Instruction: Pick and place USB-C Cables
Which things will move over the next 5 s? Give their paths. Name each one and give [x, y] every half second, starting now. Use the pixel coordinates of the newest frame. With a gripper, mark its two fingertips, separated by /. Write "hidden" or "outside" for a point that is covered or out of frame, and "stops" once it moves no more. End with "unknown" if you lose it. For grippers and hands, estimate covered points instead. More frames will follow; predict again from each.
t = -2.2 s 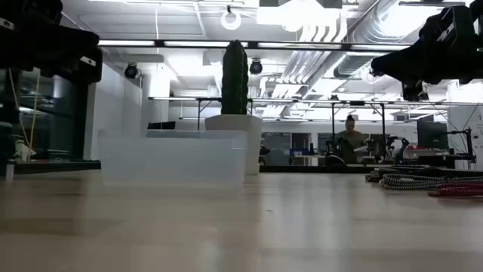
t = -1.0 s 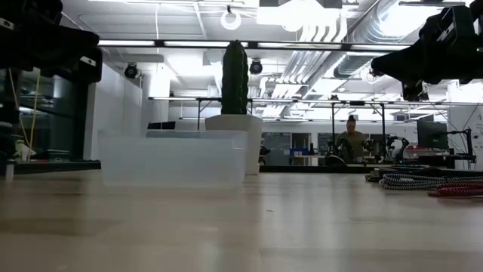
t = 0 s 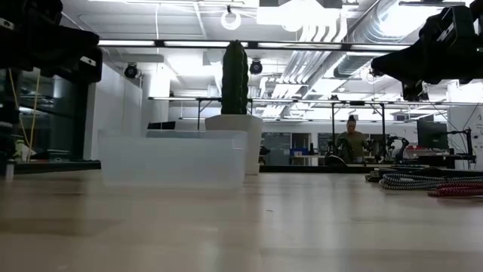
robot's left gripper: [91, 38]/[91, 38] [91, 38]/[91, 38] [91, 38]/[91, 38] [91, 38]/[91, 38] [91, 38]/[91, 38] [91, 38]/[91, 38] [91, 38]/[91, 38] [91, 35]/[91, 35] outside [160, 13]/[157, 8] [178, 19]/[174, 5]
robot's right gripper: [372, 65]/[372, 66] [372, 65]/[372, 66] [372, 65]/[372, 66] [372, 65]/[372, 66] [372, 65]/[372, 66] [372, 65]/[372, 66] [372, 65]/[372, 66] [372, 65]/[372, 66] [372, 65]/[372, 66] [371, 65]/[370, 66] [377, 24]/[376, 27]

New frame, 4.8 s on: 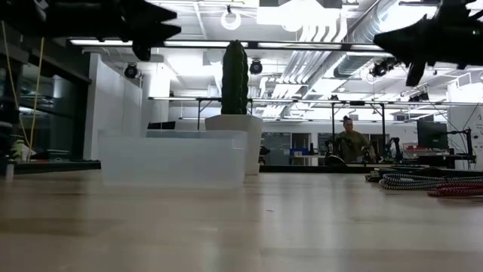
black coiled cable: [406, 175] [406, 175] [406, 175] [406, 175] [406, 175] [407, 174] [392, 151] [311, 71] [283, 41] [274, 26] [251, 29]
robot's left gripper: [178, 26]/[174, 16] [179, 21]/[174, 7] [179, 23]/[174, 8] [179, 23]/[174, 7] [179, 28]/[174, 11] [179, 28]/[174, 11] [179, 29]/[174, 12] [178, 34]/[174, 18] [164, 8]/outside [171, 21]/[167, 5] [171, 18]/[167, 1]
robot's right gripper: [374, 38]/[374, 40] [357, 34]/[358, 45] [406, 135]/[411, 133] [398, 169]/[403, 165] [414, 187]/[414, 179] [415, 184]/[415, 183] [414, 162]/[414, 162] [294, 82]/[294, 83] [264, 23]/[264, 24] [264, 29]/[264, 30] [262, 25]/[262, 25]

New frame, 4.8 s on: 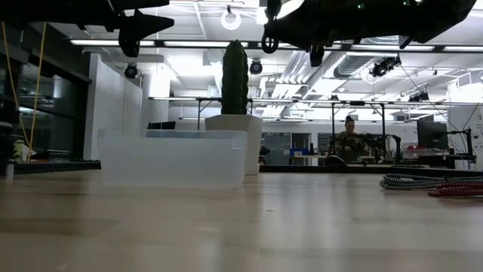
black coiled cable: [272, 23] [208, 43] [174, 82] [180, 125] [196, 151] [195, 163] [193, 175] stops
robot's right gripper: [264, 29]/[264, 30] [207, 38]/[207, 39] [172, 117]/[172, 117] [190, 134]/[190, 134] [201, 167]/[203, 167] [198, 164]/[202, 164] [200, 144]/[206, 144] [262, 96]/[266, 95] [311, 39]/[312, 48] [312, 38]/[313, 46] [317, 7]/[313, 20]

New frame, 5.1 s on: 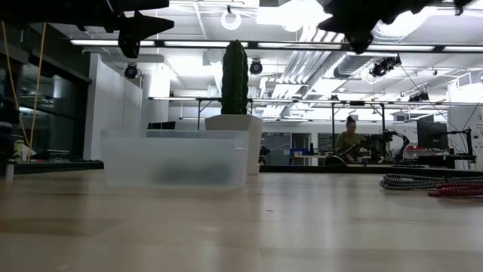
black-and-white braided cable: [436, 182] [436, 182] [436, 182] [436, 182] [436, 182] [432, 181] [421, 150] [308, 85] [274, 65] [241, 45] [202, 85]
robot's right gripper: [323, 13]/[319, 26] [395, 82]/[393, 88] [456, 165]/[448, 163] [452, 184]/[444, 181] [458, 194]/[449, 191] [459, 194]/[458, 194] [434, 154]/[434, 154] [305, 91]/[305, 91] [251, 31]/[251, 31] [232, 43]/[232, 43] [200, 83]/[200, 83]

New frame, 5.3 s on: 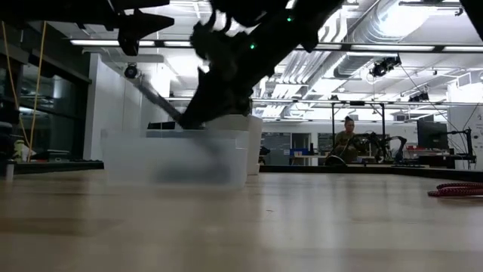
black-and-white braided cable: [178, 118] [192, 142] [191, 159] [190, 166] stops
red braided cable: [466, 190] [466, 190] [466, 190] [466, 190] [466, 190] [466, 190] [466, 190] [466, 190] [466, 190] [465, 184] [461, 172]
robot's right gripper: [183, 124]/[183, 124] [195, 145]/[197, 146] [191, 142]/[195, 143] [225, 110]/[231, 108] [311, 101]/[316, 105] [308, 69]/[310, 77] [308, 68]/[309, 76] [406, 83]/[403, 94] outside outside outside

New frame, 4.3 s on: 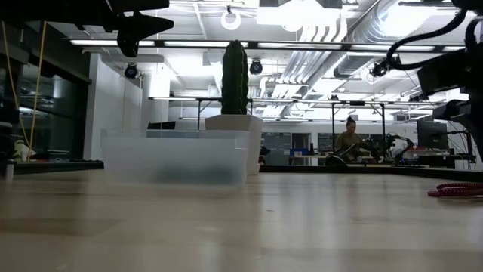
red braided cable: [466, 190] [463, 177] [459, 164] [412, 117] [317, 71] [277, 23] [246, 60] [215, 97] [189, 131] [189, 152] [189, 161]
robot's left gripper: [171, 21]/[167, 6] [171, 22]/[167, 6] [171, 21]/[167, 6] [171, 21]/[167, 6] [171, 21]/[167, 4] [171, 22]/[167, 6] [169, 32]/[167, 20] [169, 22]/[166, 7] [164, 1]/outside stops
robot's right gripper: outside outside outside [413, 125]/[413, 125] [306, 54]/[306, 54] [269, 16]/[269, 16] [244, 33]/[244, 33] [209, 54]/[209, 54] [188, 136]/[188, 136] [188, 143]/[192, 143] [193, 126]/[200, 124]

